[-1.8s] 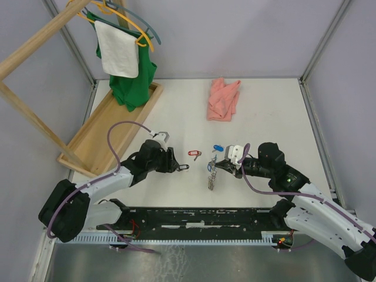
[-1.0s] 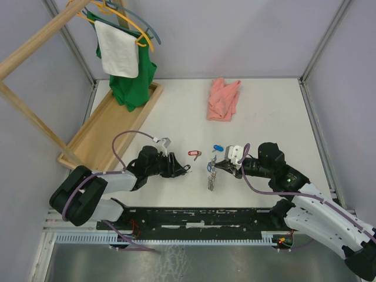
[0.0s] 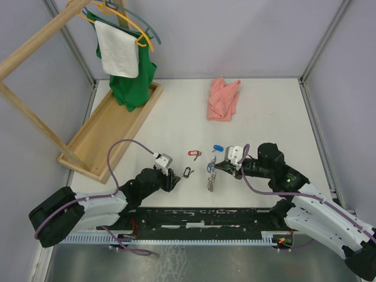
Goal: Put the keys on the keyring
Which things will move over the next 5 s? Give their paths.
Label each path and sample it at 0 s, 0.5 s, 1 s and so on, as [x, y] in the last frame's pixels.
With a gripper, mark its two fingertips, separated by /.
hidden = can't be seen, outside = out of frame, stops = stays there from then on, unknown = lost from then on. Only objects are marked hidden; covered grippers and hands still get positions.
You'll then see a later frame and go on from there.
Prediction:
key with black tag: [187, 172] [187, 172] [187, 172] [187, 172] [187, 172] [188, 172] [192, 167] [197, 167] [200, 172] [202, 173] [202, 173]
robot's left gripper: [175, 174]/[180, 177] [180, 175]/[183, 177] [184, 174]/[185, 175] [184, 175]/[186, 177] [185, 176]/[185, 176] [185, 178]/[185, 178] [192, 168]/[192, 168] [201, 167]/[201, 167] [203, 171]/[203, 171] stops

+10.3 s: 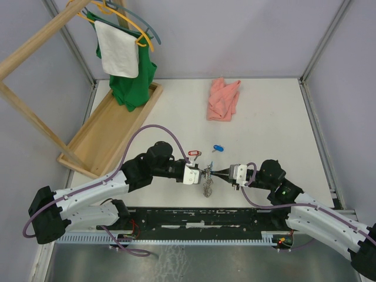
key with black tag: [204, 172] [204, 172] [204, 172] [204, 172] [204, 173] [204, 173] [204, 174] [205, 175] [201, 179] [200, 175] [194, 171]

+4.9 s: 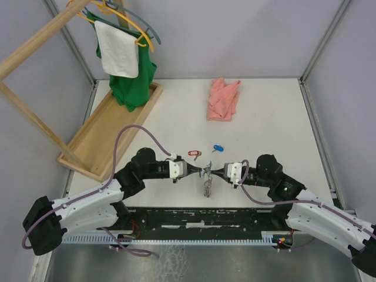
key with black tag: [200, 172] [180, 171] [178, 169] hidden hidden hidden hidden hidden hidden hidden hidden
robot's left gripper: [202, 170]/[202, 170] [185, 169]/[185, 169] [180, 166]/[180, 166] [183, 162]/[183, 162] [180, 157]/[187, 161] [181, 165]/[185, 167] [182, 165]/[186, 167] [184, 166]/[184, 166] [183, 164]/[183, 164] [185, 158]/[185, 158] [190, 159]/[190, 159]

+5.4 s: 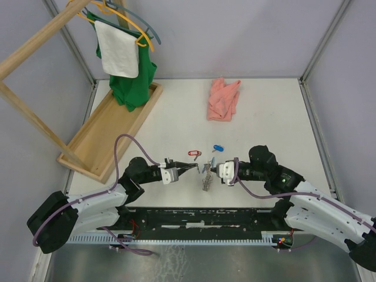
robot's left gripper: [197, 165]/[197, 165] [199, 168]/[199, 168] [200, 169]/[200, 169] [201, 170]/[201, 170] [202, 170]/[202, 170] stops

